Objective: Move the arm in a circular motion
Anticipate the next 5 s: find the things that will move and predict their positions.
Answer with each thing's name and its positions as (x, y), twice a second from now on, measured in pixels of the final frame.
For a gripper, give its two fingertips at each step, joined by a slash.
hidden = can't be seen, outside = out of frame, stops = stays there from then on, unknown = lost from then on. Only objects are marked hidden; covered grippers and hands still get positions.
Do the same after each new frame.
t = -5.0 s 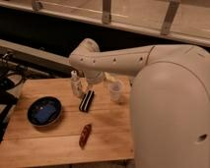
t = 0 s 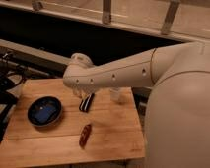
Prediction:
robot's right gripper: (86, 98)/(111, 85) (88, 97)/(112, 85) (89, 98)/(113, 85) (93, 97)/(117, 85) (94, 92)/(120, 83) (103, 82)/(129, 77) (96, 83)/(121, 77) (91, 83)/(116, 76) (93, 87)/(118, 78) (93, 87)/(118, 78) (92, 89)/(117, 79)

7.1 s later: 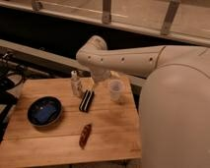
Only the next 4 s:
robot's right gripper: (93, 91)/(117, 78) (108, 79)/(135, 75) (110, 79)/(137, 79) (101, 82)/(128, 79) (94, 80)/(120, 76) (92, 83)/(118, 78) (92, 88)/(118, 81) (95, 90)/(121, 83) (95, 88)/(121, 81)

